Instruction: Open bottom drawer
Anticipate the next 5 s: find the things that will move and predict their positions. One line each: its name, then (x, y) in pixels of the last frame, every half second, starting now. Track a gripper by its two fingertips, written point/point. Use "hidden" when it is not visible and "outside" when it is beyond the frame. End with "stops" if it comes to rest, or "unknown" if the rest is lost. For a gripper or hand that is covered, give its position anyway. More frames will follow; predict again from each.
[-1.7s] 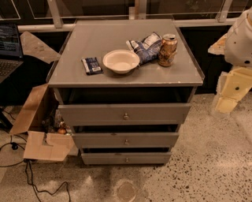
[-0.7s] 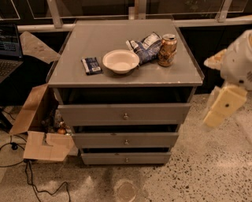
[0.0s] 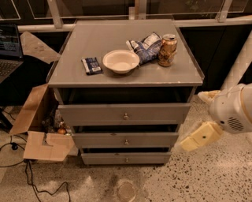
robot gripper with yellow fingers: (198, 95)/(177, 148) (187, 95)/(160, 139) (181, 101)/(153, 142) (179, 110)/(151, 150) (176, 119)/(148, 157) (170, 130)/(144, 166) (164, 141)/(140, 174) (160, 149)/(137, 180) (159, 150)/(135, 178) (156, 151)/(134, 173) (148, 156)/(138, 167)

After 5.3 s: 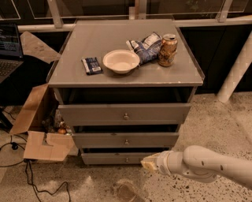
robot gripper with yellow fingers: (143, 160)/(141, 163) (143, 160)/(142, 162) (143, 160)/(142, 162) (148, 161)/(147, 163) (153, 162)/(152, 164) (152, 161)/(151, 164) (151, 161)/(150, 163) (151, 158)/(151, 160) (154, 153)/(153, 155) (154, 152)/(153, 154) (156, 150)/(155, 152)

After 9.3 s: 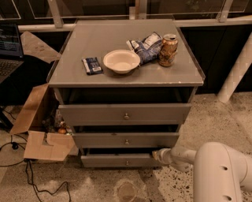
grey wooden drawer with knob: (126, 158) (126, 159) (126, 160) (126, 161) (126, 162) (126, 163) (126, 164) (126, 167) (126, 169) (127, 170) (127, 172)
robot gripper with yellow fingers: (153, 152)/(152, 154) (153, 152)/(152, 154) (152, 153)/(152, 155) (152, 154)/(152, 156) (152, 156)/(152, 158) (153, 158)/(153, 160) (154, 161)/(155, 163) (156, 166)/(156, 168) (156, 170)/(157, 172) (156, 172)/(156, 173) (155, 175)/(155, 177)

